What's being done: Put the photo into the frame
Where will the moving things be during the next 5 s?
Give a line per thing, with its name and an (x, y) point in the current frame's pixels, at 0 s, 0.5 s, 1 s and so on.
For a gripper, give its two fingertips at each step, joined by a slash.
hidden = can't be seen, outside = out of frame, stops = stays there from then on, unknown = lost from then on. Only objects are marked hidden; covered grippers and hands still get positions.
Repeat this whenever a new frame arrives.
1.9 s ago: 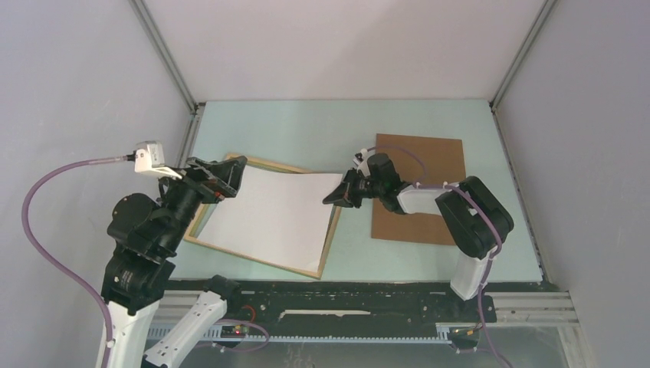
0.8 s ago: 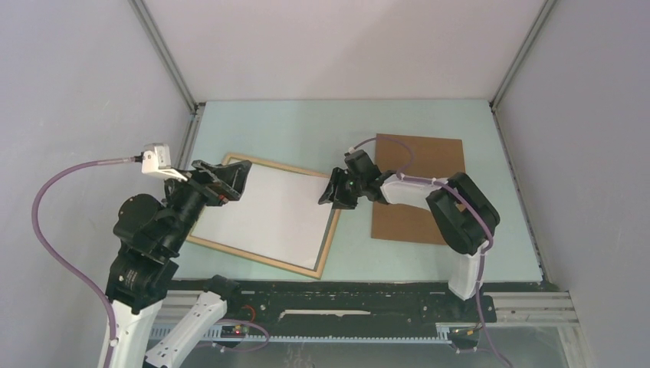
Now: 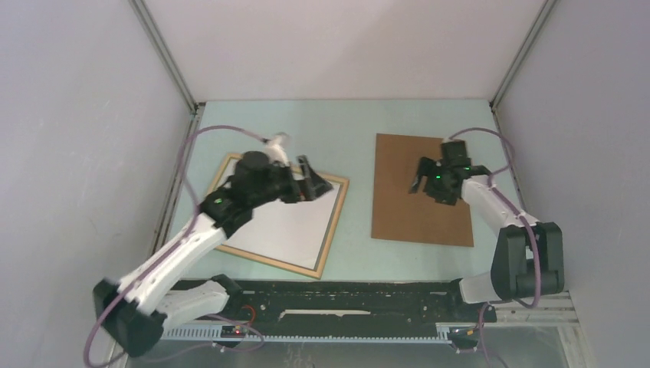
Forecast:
brown backing board: (420, 189) (420, 189) (420, 189) (418, 189) (396, 179) (385, 180) (371, 176) (364, 174) (359, 172) (386, 146) (342, 153)
robot's left gripper: (309, 188)/(331, 186) (363, 209)/(388, 203) (368, 213)/(392, 205) (374, 212)/(394, 199) (375, 186)/(389, 173) (353, 198)/(361, 196) (348, 190)/(348, 190) (337, 186)/(337, 186) (335, 183)/(335, 183) (273, 154)/(298, 149) (202, 159)/(234, 151)
robot's right gripper: (411, 191)/(435, 199) (459, 184)/(477, 202) (464, 194)/(481, 212) (454, 190)/(467, 208) (417, 198)/(430, 213) (407, 204)/(422, 216) (414, 196)/(438, 202) (345, 229)/(367, 208) (358, 208)/(360, 205) (395, 171)/(395, 171) (379, 152)/(379, 152)

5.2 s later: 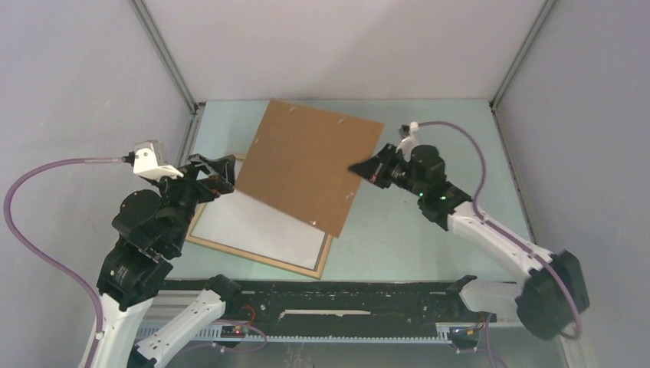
wooden picture frame: (270, 211) (270, 211) (270, 211) (270, 211) (270, 212) (271, 213) (274, 213) (290, 212) (314, 213) (321, 214) (322, 215)
brown backing board: (307, 163) (287, 183) (279, 195) (273, 204) (270, 209) (270, 210) (275, 212) (291, 213) (316, 214) (323, 214) (324, 215)
robot's left gripper: (201, 161)/(234, 153) (210, 163)/(242, 155) (196, 169)/(218, 149) (196, 181)/(215, 161) (197, 187)/(215, 169) (205, 192)/(222, 172) (211, 192)/(226, 171) (234, 185)/(249, 166) (258, 185)/(272, 167) (239, 193)/(259, 175) (234, 220)/(255, 200)
robot's right gripper: (350, 167)/(350, 167) (329, 184)/(329, 184) (318, 202)/(318, 202) (319, 205)/(319, 205) (318, 207)/(318, 207) (313, 205)/(313, 205) (322, 214)/(336, 217) (356, 219)/(373, 224) (373, 208)/(388, 216) (387, 207)/(408, 209) (374, 216)/(395, 215)

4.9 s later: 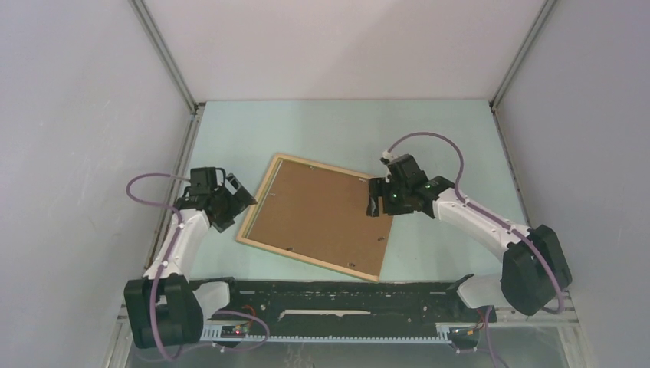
robot's left gripper: (234, 221)/(255, 202) (242, 213)/(261, 195) (244, 210)/(262, 192) (246, 209)/(264, 191) (246, 209)/(264, 191) (262, 219)/(283, 204) (263, 218)/(284, 204) (263, 217)/(284, 203) (264, 215)/(284, 201) (262, 214)/(283, 200) (248, 205)/(273, 194)
robot's right gripper: (368, 212)/(389, 210) (374, 226)/(394, 228) (369, 230)/(388, 232) (358, 229)/(376, 231) (367, 209)/(387, 212) (387, 212)/(406, 219) (386, 234)/(408, 236) (388, 235)/(408, 238) (400, 238)/(404, 238) (402, 236)/(402, 236) (390, 222)/(409, 222)

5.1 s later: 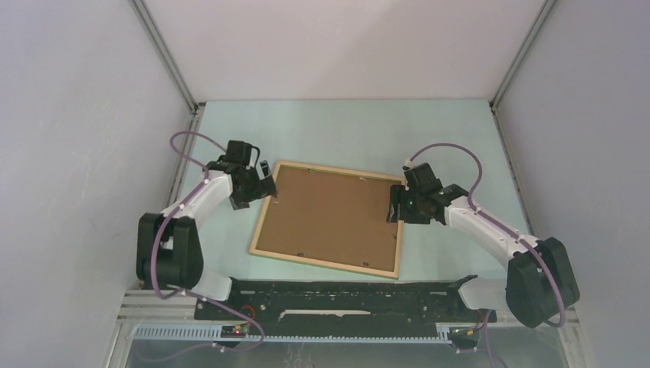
robot's left gripper: (250, 206)/(275, 196) (259, 214)/(280, 199) (261, 211)/(271, 205) (262, 206)/(263, 206) (256, 196)/(269, 194) (260, 208)/(275, 206) (261, 206)/(269, 204) (253, 204)/(275, 202) (261, 203)/(282, 201) stops
robot's right gripper: (389, 220)/(408, 221) (387, 223)/(404, 224) (386, 223)/(402, 224) (383, 224)/(399, 225) (384, 220)/(400, 222) (385, 219)/(402, 221) (383, 214)/(402, 216) (373, 183)/(396, 179) (364, 178)/(380, 169) (364, 181)/(379, 172) (362, 175)/(370, 170)

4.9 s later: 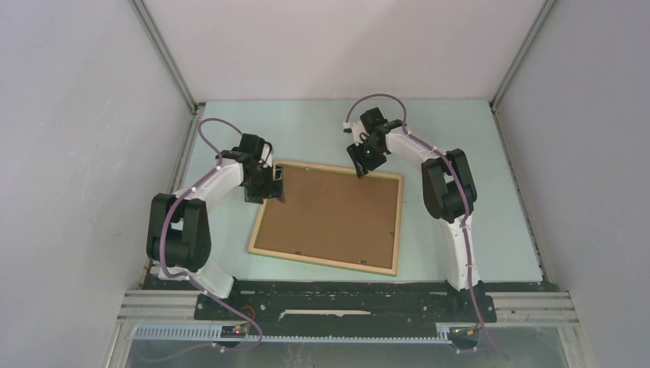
wooden picture frame: (331, 216) (331, 216) (331, 216) (331, 216) (331, 216) (342, 209) (347, 206) stops
brown backing board: (331, 216) (331, 216) (331, 216) (331, 216) (331, 216) (342, 209) (347, 206) stops
robot's left gripper: (263, 203)/(284, 200) (263, 202)/(284, 200) (260, 202)/(282, 199) (255, 200)/(277, 196) (257, 205)/(279, 201) (272, 215)/(291, 208) (273, 221)/(288, 217) (277, 217)/(286, 215) stops
robot's right gripper: (362, 176)/(371, 170) (363, 174)/(369, 170) (357, 176)/(371, 170) (377, 181)/(397, 179) (386, 210)/(405, 214) (387, 191)/(405, 196) (391, 177)/(409, 181) (391, 178)/(409, 182) (391, 178)/(408, 182) (391, 178)/(408, 182) (384, 199)/(407, 199)

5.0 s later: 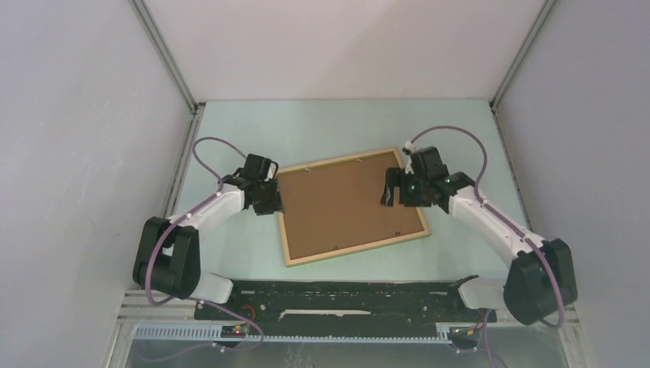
wooden picture frame: (347, 205) (346, 204) (348, 203) (370, 204) (373, 204) (371, 205) (359, 208) stops
brown backing board: (347, 205) (346, 204) (348, 203) (370, 204) (373, 204) (371, 205) (359, 208) stops
robot's left gripper: (274, 212)/(283, 210) (271, 221)/(294, 215) (286, 234)/(307, 225) (328, 257)/(350, 255) (293, 183)/(320, 181) (296, 183)/(321, 181) (289, 218)/(311, 212) (290, 229)/(309, 225) stops
robot's right gripper: (382, 202)/(406, 203) (391, 227)/(413, 234) (392, 216)/(412, 227) (387, 180)/(407, 188) (426, 197)/(446, 209) (422, 211)/(439, 225) (403, 194)/(418, 204) (414, 189)/(430, 196) (418, 190)/(424, 193) (420, 189)/(422, 190) (414, 181)/(428, 189)

